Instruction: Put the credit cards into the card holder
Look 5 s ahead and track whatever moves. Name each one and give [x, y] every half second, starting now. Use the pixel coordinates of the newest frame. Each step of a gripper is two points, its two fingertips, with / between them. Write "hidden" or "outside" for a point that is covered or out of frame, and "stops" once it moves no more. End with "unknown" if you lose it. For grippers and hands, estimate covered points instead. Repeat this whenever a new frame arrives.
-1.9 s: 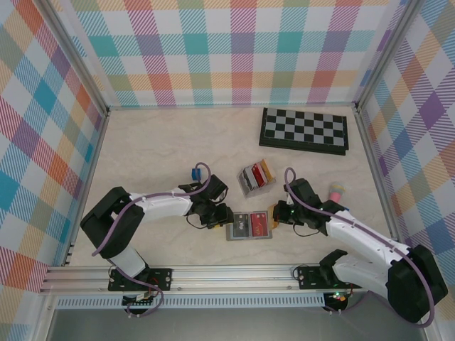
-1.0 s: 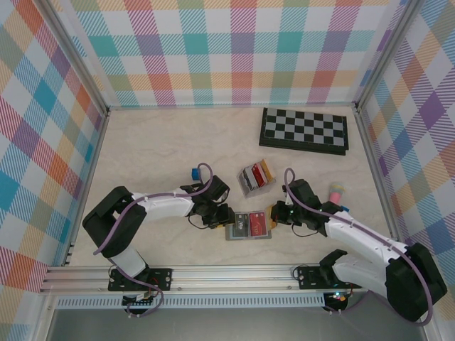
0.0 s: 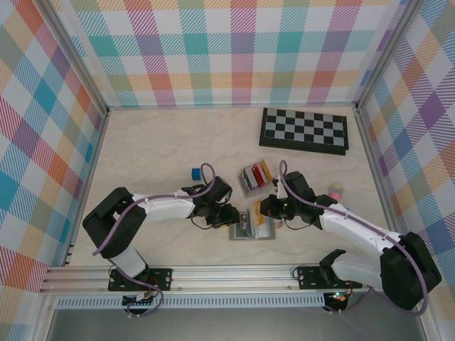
orange credit card: [259, 213] [269, 210] [269, 213] [262, 220] [274, 217] [276, 217] [275, 219] [274, 220] [274, 220] [274, 220] [278, 218]
robot's left gripper: [229, 224]/[237, 222] [228, 221]/[236, 219] [228, 218]/[235, 216] [229, 218]/[235, 216] [232, 221]/[240, 219] [235, 224]/[242, 222] [236, 222]/[244, 220] [234, 223]/[243, 221] [240, 223]/[246, 222] [255, 217]/[262, 215] [245, 219]/[252, 218]
robot's right gripper: [259, 210]/[260, 210] [272, 207]/[273, 207] [265, 209]/[265, 209] [263, 214]/[264, 215] [275, 213]/[276, 213] [277, 216]/[277, 216] [276, 215]/[276, 215] [276, 215]/[276, 215] [275, 215]/[276, 215] [276, 215]/[277, 215] [281, 213]/[282, 213]

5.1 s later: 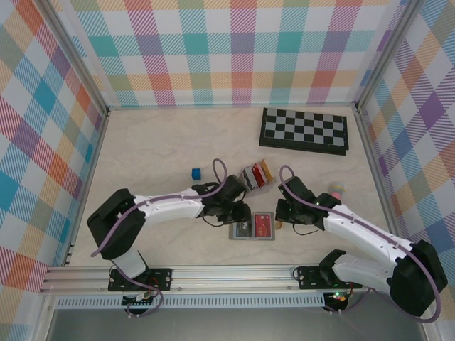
orange credit card: [279, 217] [274, 219] [273, 219] [271, 219] [273, 220] [276, 221] [276, 221] [274, 220] [268, 219] [257, 216] [253, 218]
robot's left gripper: [240, 219]/[248, 218] [229, 219]/[238, 217] [230, 222]/[239, 221] [233, 222]/[240, 221] [234, 222]/[241, 221] [234, 222]/[241, 221] [234, 222]/[241, 221] [234, 222]/[241, 221] [234, 222]/[241, 221] [217, 217]/[227, 215] [221, 217]/[232, 214]
robot's right gripper: [280, 213]/[281, 213] [274, 214]/[274, 214] [274, 214]/[275, 214] [269, 213]/[270, 213] [274, 216]/[275, 216] [277, 216]/[277, 216] [277, 216]/[277, 216] [274, 216]/[274, 216] [269, 215]/[270, 215] [254, 213]/[256, 213] [256, 212]/[257, 212]

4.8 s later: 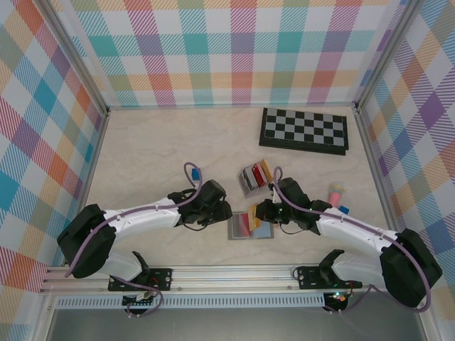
grey card holder wallet: [250, 225] [250, 225] [250, 225] [249, 225] [248, 224] [248, 227] [247, 229] [246, 231] [250, 231] [257, 234] [263, 235]
orange credit card: [254, 217] [252, 219] [250, 221] [246, 222] [242, 222] [244, 224] [245, 227] [241, 228] [244, 228] [251, 231] [257, 232]
robot's left gripper: [215, 217]/[227, 213] [226, 221]/[235, 218] [226, 224]/[235, 221] stops
robot's right gripper: [255, 213]/[256, 213] [254, 215]/[255, 215] [253, 218]/[253, 218] [246, 218]/[247, 218] [243, 218]/[244, 219] [249, 221]/[250, 221] [247, 224]/[248, 224] [242, 225]/[244, 225] [241, 222]/[246, 225] [248, 226]/[256, 229] [258, 229]/[265, 230]

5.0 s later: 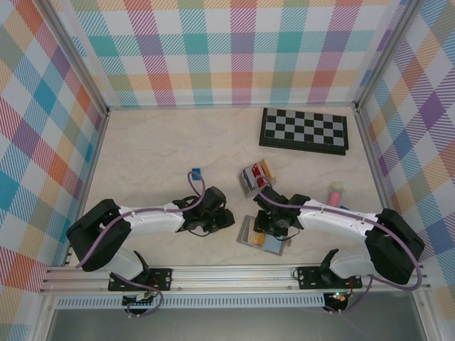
grey card holder wallet: [263, 235] [262, 235] [260, 235] [256, 233] [251, 227] [249, 224] stops
orange credit card: [257, 232] [256, 232] [255, 232] [248, 230] [243, 227] [240, 226] stops
robot's left gripper: [225, 224]/[232, 222] [225, 224]/[232, 221] [233, 228]/[240, 226] [233, 230]/[238, 228] [229, 231]/[234, 229] [223, 229]/[229, 227] [223, 230]/[229, 227] [224, 230]/[229, 227] [215, 222]/[224, 218] [209, 212]/[222, 204] [209, 212]/[223, 204]
robot's right gripper: [258, 229]/[265, 231] [255, 226]/[265, 228] [256, 234]/[262, 235] [249, 233]/[253, 234] [246, 227]/[250, 228] [239, 225]/[244, 227] [243, 222]/[248, 223] [241, 228]/[246, 229] [251, 186]/[263, 186] [248, 177]/[258, 174] [247, 179]/[255, 176]

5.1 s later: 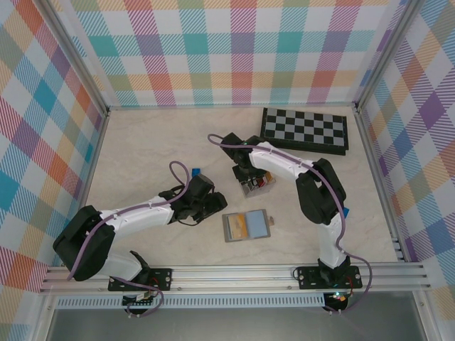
black credit card: [247, 180] [251, 179] [252, 177] [251, 172] [250, 169] [246, 168] [242, 171] [241, 191] [241, 212] [242, 222] [244, 223]
robot's left gripper: [209, 212]/[222, 204] [209, 211]/[223, 203] [209, 211]/[223, 203] [211, 208]/[224, 200] [226, 185]/[234, 175] [239, 172]/[242, 167] [241, 167]/[241, 167] [238, 206]/[238, 206] [238, 218]/[238, 218] [239, 221]/[239, 221] [243, 224]/[243, 224]
robot's right gripper: [247, 179]/[255, 176] [253, 175]/[257, 173] [254, 173]/[256, 172] [254, 170]/[254, 170] [258, 165]/[258, 166] [252, 165]/[252, 165] [254, 166]/[255, 167] [254, 208]/[260, 210] [263, 216]/[269, 218] [265, 219]/[270, 221] [265, 219]/[270, 221]

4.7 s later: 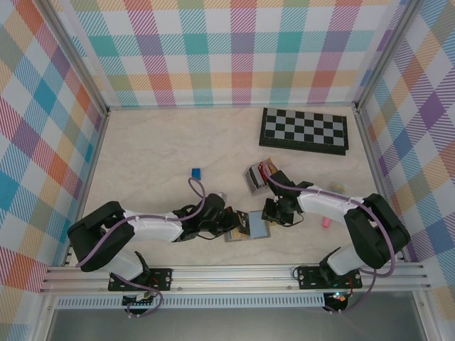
black credit card: [242, 222] [245, 223] [248, 224] [253, 224] stops
robot's left gripper: [240, 222]/[240, 222] [244, 224]/[244, 224] [245, 224]/[245, 224] [248, 225]/[250, 223] [246, 224]/[247, 224] [246, 226]/[251, 224] [234, 219]/[245, 216] [225, 199]/[236, 193] [220, 198]/[232, 191] stops
robot's right gripper: [265, 219]/[270, 221] [265, 219]/[270, 221] [264, 220]/[268, 221] [264, 219]/[268, 221] [262, 222]/[266, 223] [262, 221]/[266, 223] [268, 197]/[277, 201] [254, 175]/[265, 174] [252, 175]/[262, 172] [255, 173]/[263, 170] [258, 172]/[261, 171]

